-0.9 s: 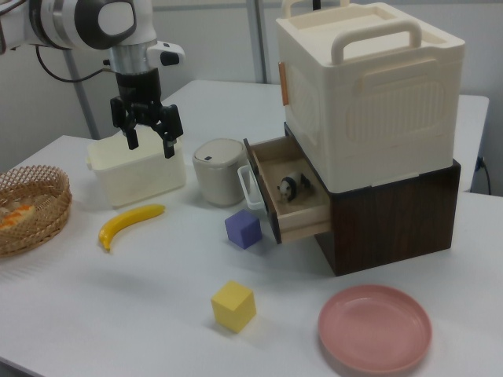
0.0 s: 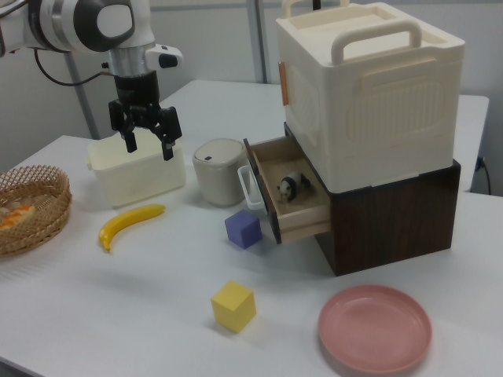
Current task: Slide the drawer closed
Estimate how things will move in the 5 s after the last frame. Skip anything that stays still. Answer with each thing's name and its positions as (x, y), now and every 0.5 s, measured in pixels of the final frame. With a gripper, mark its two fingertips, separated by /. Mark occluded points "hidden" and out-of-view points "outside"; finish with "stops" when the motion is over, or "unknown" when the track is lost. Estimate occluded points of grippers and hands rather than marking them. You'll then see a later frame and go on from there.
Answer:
wooden drawer with white handle: (289, 186) (289, 186) (289, 186) (289, 186) (290, 186) (291, 186) (293, 185) (309, 182) (321, 179) (328, 177) (329, 177)
toy panda: (294, 186) (294, 186) (294, 186) (294, 186) (294, 186) (296, 186) (297, 185) (313, 182) hidden hidden hidden
gripper: (168, 159)/(135, 152) (169, 159)/(135, 152) (168, 159)/(136, 153) (157, 166)/(145, 161) (164, 174)/(163, 171) (197, 194)/(196, 191) (238, 197)/(237, 194) (264, 193)/(263, 190) (288, 188)/(287, 184) (291, 188)/(290, 184) (258, 174)/(256, 171)

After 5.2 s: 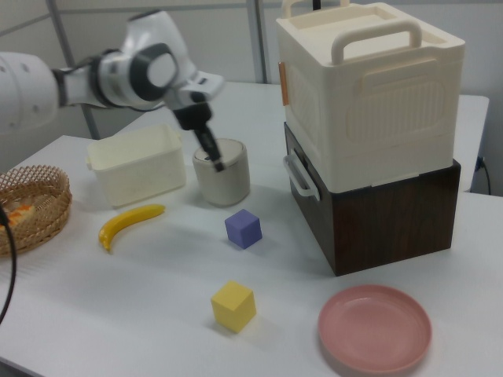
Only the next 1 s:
gripper: (223, 171)/(221, 168) (168, 173)/(155, 170) (170, 163)/(139, 157)

